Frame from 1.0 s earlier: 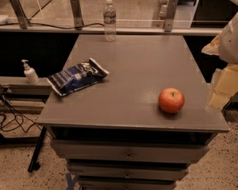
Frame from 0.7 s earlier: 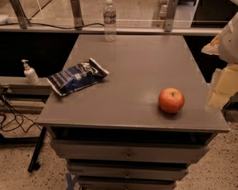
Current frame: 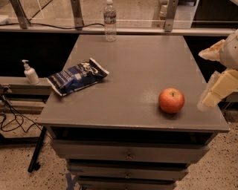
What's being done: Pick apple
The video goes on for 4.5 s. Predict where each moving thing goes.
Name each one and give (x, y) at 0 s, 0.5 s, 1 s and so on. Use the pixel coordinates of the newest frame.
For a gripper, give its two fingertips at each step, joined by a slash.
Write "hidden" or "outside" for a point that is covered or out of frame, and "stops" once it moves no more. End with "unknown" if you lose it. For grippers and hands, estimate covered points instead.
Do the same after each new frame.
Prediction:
red apple: (171, 101) (171, 101) (171, 101) (171, 101) (171, 101) (171, 101) (171, 101) (171, 100) (169, 96) (171, 94)
robot gripper: (199, 54)/(200, 108) (195, 59)/(195, 110) (191, 63)/(192, 112) (189, 68)/(187, 113) (187, 72)/(184, 115) (184, 76)/(182, 117) (181, 80)/(180, 118) (170, 83)/(169, 113) (165, 86)/(165, 107) (167, 83)/(167, 105)

